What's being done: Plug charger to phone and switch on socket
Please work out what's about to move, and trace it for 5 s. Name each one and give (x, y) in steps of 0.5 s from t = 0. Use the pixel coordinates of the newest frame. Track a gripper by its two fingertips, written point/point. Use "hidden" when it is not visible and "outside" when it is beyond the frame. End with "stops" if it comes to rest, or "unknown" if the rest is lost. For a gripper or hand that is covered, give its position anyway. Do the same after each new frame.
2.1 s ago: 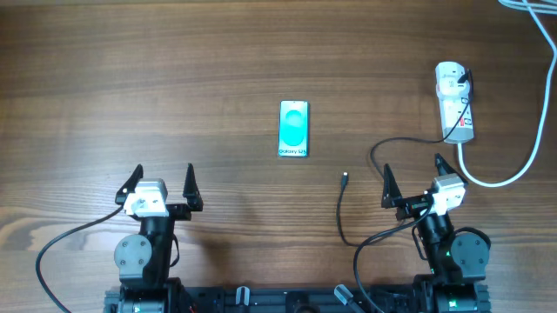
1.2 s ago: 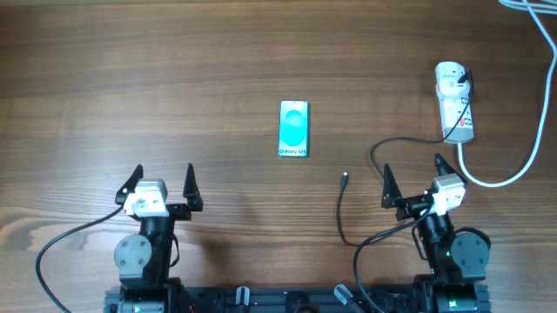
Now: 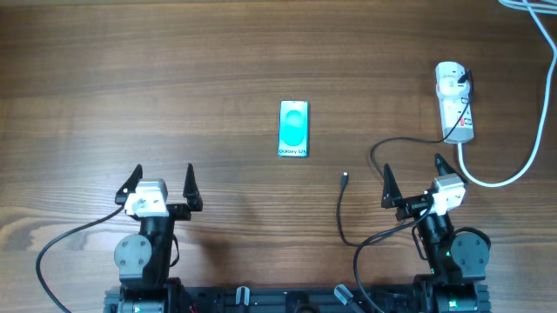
robot's left gripper: (141, 167)/(189, 166) (141, 162)/(190, 163) (147, 156)/(196, 162) (140, 150)/(190, 159) (169, 151)/(216, 179) (215, 130)/(241, 124) (212, 121)/(253, 109) (233, 135)/(277, 128) (276, 116)/(319, 112) (273, 124)/(312, 123) (274, 123)/(313, 124)

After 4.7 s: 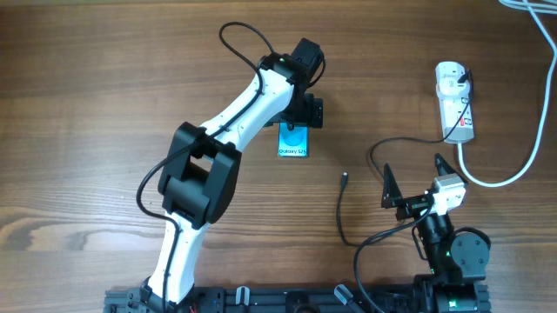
blue-screen smartphone: (293, 129) (291, 130) (288, 131) (286, 132) (284, 132) (283, 133) (280, 138) (277, 136) stops
robot's left gripper: (274, 123)/(313, 124) (274, 127)/(312, 128) (270, 132)/(308, 135) (265, 128)/(303, 135) (268, 122)/(304, 130) (271, 125)/(298, 132) (271, 133)/(296, 139) (265, 134)/(291, 132) (255, 131)/(283, 125) (260, 135)/(294, 132) (257, 122)/(297, 117)

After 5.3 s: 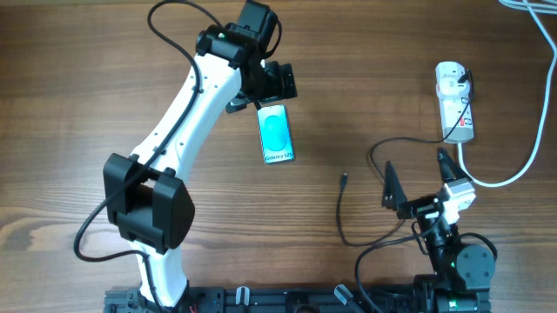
robot's left gripper: (248, 104)/(290, 94) (250, 108)/(291, 95) (252, 111)/(292, 99) (255, 117)/(293, 107) (256, 127)/(294, 118) (256, 131)/(293, 124) (256, 133)/(293, 125) (255, 133)/(292, 126) (257, 133)/(288, 128) stops
robot's right gripper: (387, 163)/(435, 149) (388, 166)/(435, 144) (355, 131)/(387, 120) (356, 151)/(393, 160) (360, 135)/(397, 149) (360, 134)/(396, 148) (360, 130)/(396, 144) (359, 139)/(395, 153) (358, 149)/(394, 163) (354, 166)/(380, 175) (340, 177)/(359, 182)

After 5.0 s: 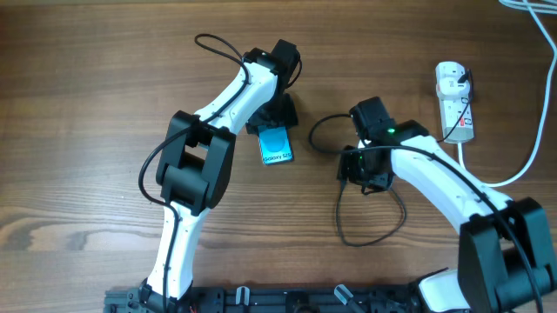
blue-screen smartphone: (273, 135) (273, 135) (273, 135) (273, 135) (273, 135) (273, 135) (273, 135) (273, 135) (271, 134) (262, 131) (257, 127)
black charger cable: (392, 174) (392, 174) (392, 174) (392, 174) (392, 174) (392, 174) (392, 174) (392, 174) (390, 173) (385, 170) (379, 170)
robot's left gripper: (259, 133)/(286, 128) (259, 133)/(286, 128) (259, 133)/(286, 128) (259, 133)/(286, 128) (259, 133)/(286, 128) (259, 133)/(286, 128) (259, 133)/(286, 128) (259, 133)/(286, 128) (259, 133)/(286, 128) (255, 135)/(282, 130) (243, 117)/(270, 108)
robot's right gripper: (340, 176)/(360, 181) (339, 189)/(351, 192) (340, 191)/(350, 194) (341, 190)/(349, 192) (339, 191)/(348, 193) (341, 192)/(347, 193) (340, 189)/(346, 191) (341, 189)/(345, 190) (342, 189)/(344, 190) (330, 179)/(331, 179) (315, 174)/(316, 174)

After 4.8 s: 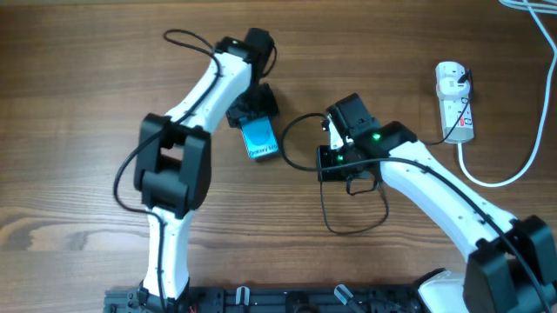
blue-screen smartphone: (257, 130) (259, 123) (259, 120) (256, 120) (259, 117) (245, 117) (245, 117) (246, 117) (247, 115) stops
black charger cable: (382, 169) (374, 171) (369, 168) (366, 166) (368, 165) (384, 163) (383, 165) (373, 162) stops
robot's left gripper: (243, 126)/(269, 119) (243, 120)/(271, 111) (245, 119)/(271, 110) (241, 113)/(268, 104) (242, 110)/(270, 103) (228, 112)/(255, 101) (228, 112)/(256, 101) (229, 112)/(257, 101) (231, 110)/(259, 98) stops
robot's right gripper: (321, 171)/(322, 171) (296, 184)/(297, 184) (283, 184)/(284, 184) (283, 175)/(283, 175) (293, 173)/(293, 173) (327, 164)/(328, 164) (298, 173)/(337, 169) (284, 156)/(324, 149) (292, 133)/(331, 126) (270, 120)/(306, 113) (285, 130)/(323, 126)

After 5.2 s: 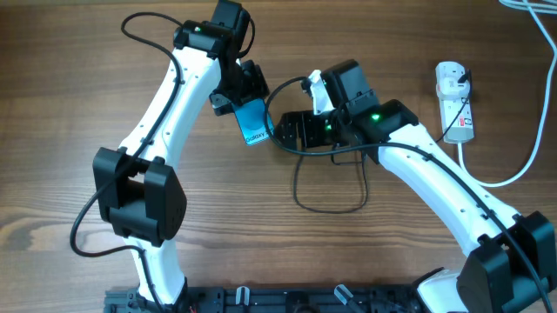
blue-screen smartphone: (251, 114) (265, 110) (273, 99) (268, 90) (269, 90) (271, 90) (277, 97) (288, 95) (290, 78) (287, 74) (285, 71)
robot's left gripper: (235, 109)/(263, 97) (252, 107)/(278, 92) (263, 100)/(282, 78) (262, 98)/(278, 72) (264, 98)/(280, 71) (265, 98)/(281, 71) (266, 100)/(284, 68) (266, 100)/(286, 64) (264, 99)/(282, 65) (267, 91)/(280, 59) (268, 89)/(279, 60)
robot's right gripper: (275, 133)/(312, 129) (269, 130)/(304, 130) (275, 111)/(306, 122) (277, 94)/(298, 101) (279, 94)/(295, 94) (282, 94)/(293, 94) (288, 94)/(290, 94) (296, 89)/(297, 89) (305, 72)/(306, 74) (305, 79)/(305, 80) (299, 74)/(299, 76)

